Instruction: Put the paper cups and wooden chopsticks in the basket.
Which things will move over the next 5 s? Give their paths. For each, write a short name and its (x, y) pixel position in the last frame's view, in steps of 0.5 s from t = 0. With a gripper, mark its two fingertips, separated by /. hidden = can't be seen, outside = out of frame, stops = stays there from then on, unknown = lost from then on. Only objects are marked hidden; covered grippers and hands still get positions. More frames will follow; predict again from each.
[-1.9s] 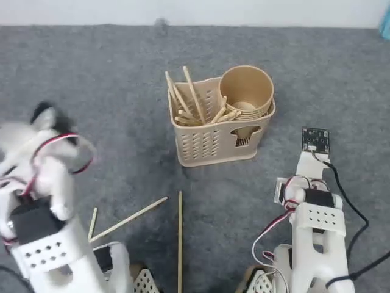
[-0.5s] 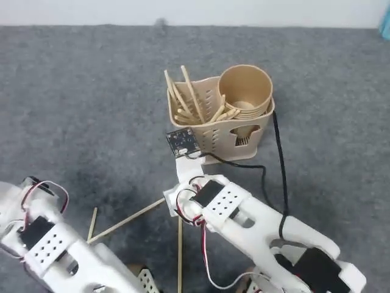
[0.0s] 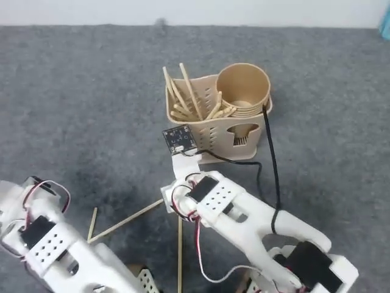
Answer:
beige plastic basket: (218, 118) (219, 120) (219, 120) (219, 120) (219, 120) (218, 117) (219, 103) (217, 90) (212, 96) stops
stack of brown paper cups: (243, 96) (244, 100) (244, 100) (244, 100) (244, 100) (242, 90) (247, 76) (245, 62) (235, 71) (234, 74) (234, 74)
left gripper: (35, 204)/(43, 195) (35, 203)/(44, 194) (36, 202)/(44, 193) (37, 200)/(45, 192) (38, 197)/(46, 189) stops
right gripper: (175, 197)/(190, 190) (174, 194)/(188, 187) (160, 151)/(183, 141) (161, 117)/(179, 108) (170, 107)/(185, 99) (175, 108)/(186, 102) (184, 92)/(194, 87) (184, 77)/(195, 73) (171, 85)/(186, 79) (168, 83)/(185, 75) (166, 121)/(182, 111)

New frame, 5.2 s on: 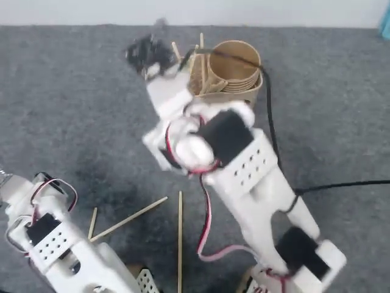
wooden chopstick: (180, 244) (180, 244) (180, 244) (180, 244) (181, 244) (181, 244) (182, 244) (187, 232) (184, 183) (188, 118) (200, 55)
right gripper: (165, 140)/(180, 130) (172, 171)/(187, 162) (179, 199)/(192, 193) (177, 202)/(191, 196) (175, 205)/(189, 198) (174, 205)/(187, 198) (176, 208)/(185, 203) (170, 192)/(176, 187) (171, 154)/(179, 148) (185, 92)/(193, 87) (200, 20)/(209, 18)

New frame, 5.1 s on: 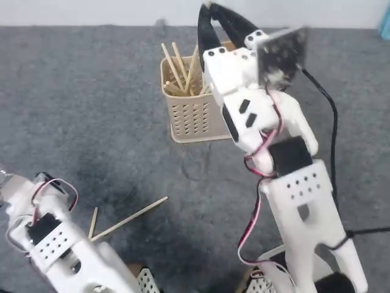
wooden chopstick: (202, 43) (199, 74) (197, 82) (195, 78) stops
wooden chopstick: (119, 225) (119, 225) (119, 225) (119, 225) (119, 225) (119, 225) (113, 213) (109, 206) stops
left gripper: (38, 197)/(46, 189) (38, 197)/(46, 189) (38, 197)/(46, 189) (37, 199)/(45, 191) (35, 204)/(43, 197) (29, 208)/(36, 201) (27, 209)/(35, 202) (28, 209)/(35, 202) (26, 210)/(33, 204) (18, 228)/(24, 221) (11, 250)/(17, 244)
right gripper: (204, 5)/(212, 4) (197, 52)/(205, 49) (198, 66)/(210, 63) (193, 110)/(206, 102) (174, 207)/(176, 192) (162, 210)/(163, 196) (153, 210)/(154, 200) (157, 208)/(158, 199) (166, 206)/(168, 195) (148, 209)/(150, 197) (125, 212)/(125, 200)

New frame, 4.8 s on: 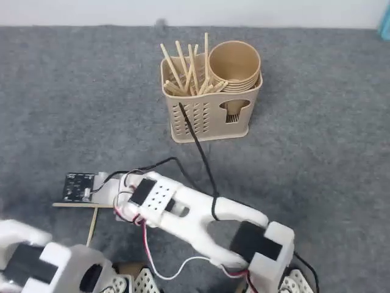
wooden chopstick: (110, 206) (110, 206) (113, 205) (139, 199) (155, 131) (167, 48) (185, 38) (192, 48) (186, 63) (188, 76) (188, 76)
left gripper: (11, 249)/(17, 243) (11, 251)/(17, 245) (11, 251)/(17, 245) (11, 251)/(17, 244) (20, 232)/(26, 226) (30, 209)/(38, 203) (30, 209)/(38, 203) (30, 209)/(38, 203) (30, 209)/(38, 203) (30, 209)/(38, 203) (35, 200)/(46, 195)
right gripper: (127, 212)/(128, 200) (121, 213)/(121, 201) (122, 209)/(122, 202) (145, 202)/(146, 197) (159, 146)/(164, 142) (171, 79)/(179, 76) (180, 41)/(188, 40) (188, 61)/(196, 59) (183, 79)/(191, 78) (177, 78)/(190, 70) (207, 118)/(221, 113)

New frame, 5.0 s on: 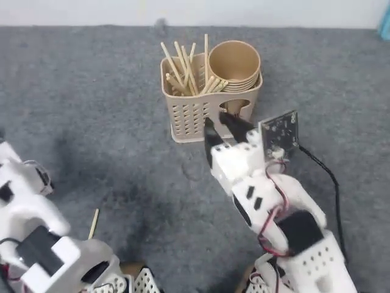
wooden chopstick: (85, 254) (85, 254) (85, 254) (78, 250) (66, 242) (54, 235) hidden hidden hidden (160, 43) (173, 66)
left gripper: (35, 200)/(46, 195) (55, 211)/(69, 212) (78, 211)/(92, 211) (83, 205)/(96, 205) (77, 195)/(86, 196) (71, 185)/(77, 187) (68, 147)/(74, 148) (85, 100)/(91, 100) (107, 50)/(114, 51) (129, 1)/(136, 1) (152, 23)/(160, 21)
right gripper: (207, 118)/(221, 113) (221, 151)/(234, 148) (220, 153)/(233, 151) (221, 160)/(233, 158) (221, 171)/(234, 168) (222, 181)/(236, 178) (238, 183)/(246, 182) (241, 183)/(248, 182) (241, 182)/(247, 181) stops

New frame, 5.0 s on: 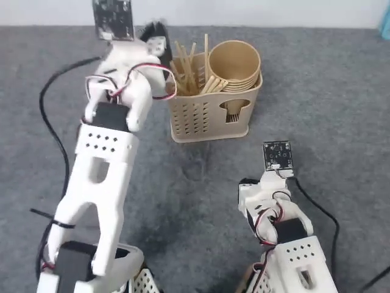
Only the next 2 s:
wooden chopstick: (173, 66) (190, 75) stops
left gripper: (152, 23)/(160, 21) (138, 40)/(172, 39) (105, 93)/(112, 93) (99, 141)/(103, 139) (102, 179)/(109, 178)
right gripper: (242, 180)/(248, 178) (261, 167)/(267, 165) (263, 173)/(268, 170) (259, 196)/(265, 193) (262, 202)/(268, 201)

